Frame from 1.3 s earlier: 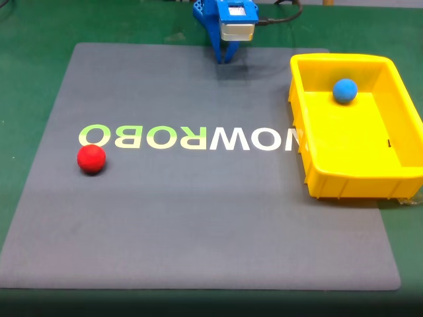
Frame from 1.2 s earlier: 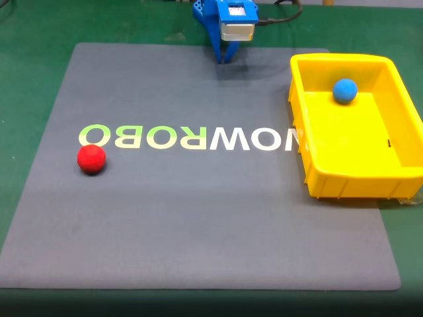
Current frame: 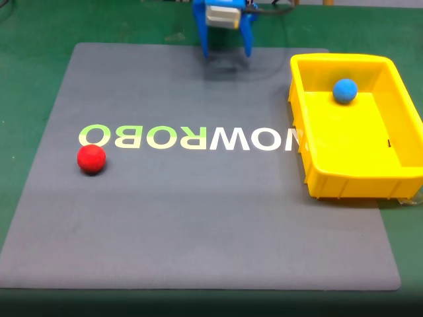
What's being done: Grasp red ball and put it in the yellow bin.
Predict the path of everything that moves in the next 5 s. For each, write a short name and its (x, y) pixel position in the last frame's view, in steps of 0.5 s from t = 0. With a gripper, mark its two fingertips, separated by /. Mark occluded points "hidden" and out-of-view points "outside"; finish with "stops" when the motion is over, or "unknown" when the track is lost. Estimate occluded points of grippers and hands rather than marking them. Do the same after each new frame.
red ball: (91, 158) (91, 158) (91, 158) (91, 158) (91, 158) (85, 157) (81, 132) (222, 64) (354, 48) (362, 97) (375, 134)
blue gripper: (206, 57)/(249, 56) (141, 80)/(186, 89) (89, 110)/(136, 125) (66, 134)/(113, 151) (65, 151)/(110, 168) (68, 160)/(97, 173) (69, 139)/(90, 149) (208, 78)/(238, 80) (344, 65)/(369, 59) (364, 69)/(404, 53) (361, 61)/(412, 38)

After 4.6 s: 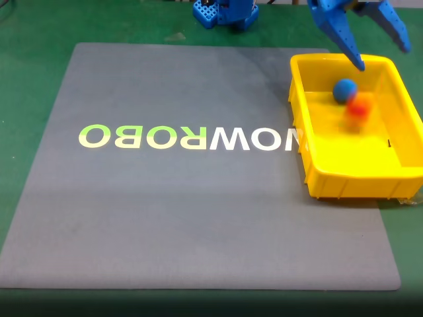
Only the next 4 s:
red ball: (358, 109) (379, 140) (386, 139) stops
blue gripper: (363, 69)/(408, 52) (361, 59)/(412, 35) (282, 38)/(319, 30) (225, 42)/(233, 41) (216, 59)/(223, 58) stops

